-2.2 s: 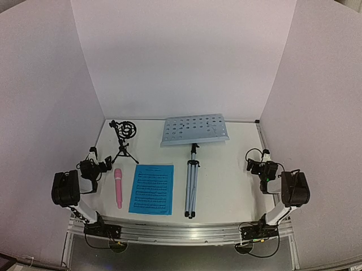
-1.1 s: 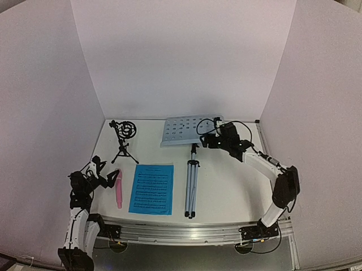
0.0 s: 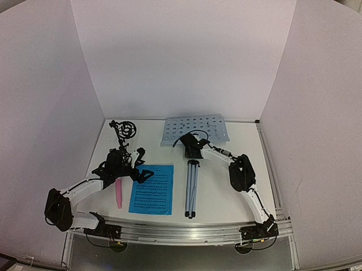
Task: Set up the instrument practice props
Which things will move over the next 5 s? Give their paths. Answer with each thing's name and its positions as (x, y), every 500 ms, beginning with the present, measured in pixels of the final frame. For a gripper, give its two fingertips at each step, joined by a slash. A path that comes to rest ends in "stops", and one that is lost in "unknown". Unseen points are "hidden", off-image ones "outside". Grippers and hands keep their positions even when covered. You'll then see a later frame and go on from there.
light blue music stand: (194, 148) (193, 148) (194, 145) (192, 128) (188, 104) (187, 92) (188, 91) (191, 92) (196, 94) (198, 97) (196, 98)
left gripper: (154, 173)/(145, 161) (154, 170)/(144, 158) (154, 167)/(145, 155) (161, 160)/(152, 149) (176, 148)/(170, 139) (186, 139)/(181, 133) (190, 136)/(187, 133) (194, 136)/(193, 134) (195, 135)/(193, 133) (193, 134)/(191, 132) (191, 134)/(189, 131)
right gripper: (189, 155)/(198, 155) (191, 155)/(195, 155) (191, 153)/(195, 153) (188, 141)/(192, 142) (184, 127)/(188, 127) (183, 120)/(187, 120) (187, 122)/(191, 122) (192, 125)/(197, 124) (194, 125)/(199, 125) (193, 126)/(199, 125) (191, 128)/(199, 126)

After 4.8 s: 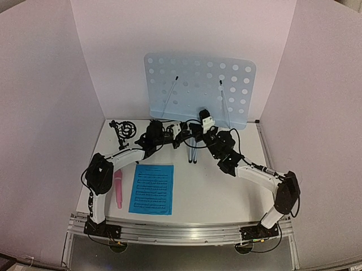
right gripper: (192, 127)/(200, 125) (190, 129)/(199, 126) (193, 128)/(204, 126) (190, 132)/(200, 130) (190, 146)/(199, 140) (190, 144)/(198, 138) (189, 138)/(197, 133) (191, 138)/(197, 135) (196, 142)/(199, 140) (200, 143)/(201, 141) (200, 142)/(202, 139)

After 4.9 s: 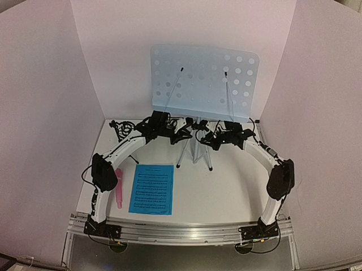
light blue music stand: (203, 94) (202, 96) (206, 94) (206, 94) (206, 94) (205, 96) (204, 96) (202, 94) (197, 92) (193, 91) (191, 91)
left gripper: (192, 137)/(191, 134) (191, 137)/(189, 133) (184, 142)/(181, 132) (196, 145)/(192, 136) (194, 145)/(192, 140) (191, 146)/(190, 143) (187, 147)/(186, 144) (185, 146)/(183, 144) (182, 144)/(181, 141) (179, 142)/(178, 139) (178, 141)/(176, 138)

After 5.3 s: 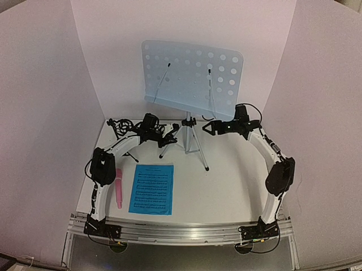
left gripper: (178, 141)/(176, 138) (179, 141)/(178, 137) (182, 139)/(180, 131) (186, 134)/(183, 124) (186, 129)/(184, 124) stops
right gripper: (202, 128)/(204, 127) (196, 118)/(198, 116) (192, 120)/(193, 117) (193, 120)/(194, 118) (193, 120)/(194, 118) (193, 120)/(194, 118) (201, 122)/(202, 121) (207, 126)/(209, 126) (206, 131)/(208, 132) (198, 122)/(199, 128) (193, 118)/(193, 124)

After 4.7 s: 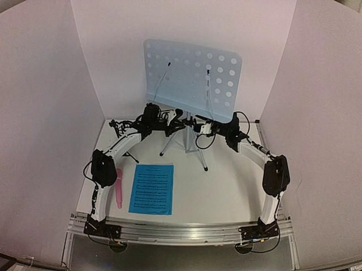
right gripper: (196, 116)/(195, 126) (192, 120)/(192, 123) (192, 121)/(192, 122) (194, 123)/(194, 122) (195, 124)/(195, 122) (195, 124)/(195, 122) (193, 123)/(193, 124) (202, 121)/(202, 125) (206, 123)/(207, 126) (204, 128)/(208, 127) (198, 124)/(201, 124)

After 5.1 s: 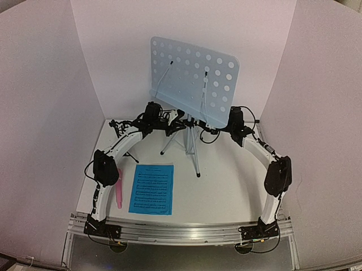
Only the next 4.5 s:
right gripper: (197, 123)/(200, 123) (193, 121)/(193, 124) (192, 121)/(192, 124) (193, 122)/(193, 123) (194, 123)/(194, 122) (194, 123)/(194, 123) (193, 122)/(193, 124) (194, 120)/(194, 127) (197, 117)/(197, 128) (204, 124)/(206, 134)

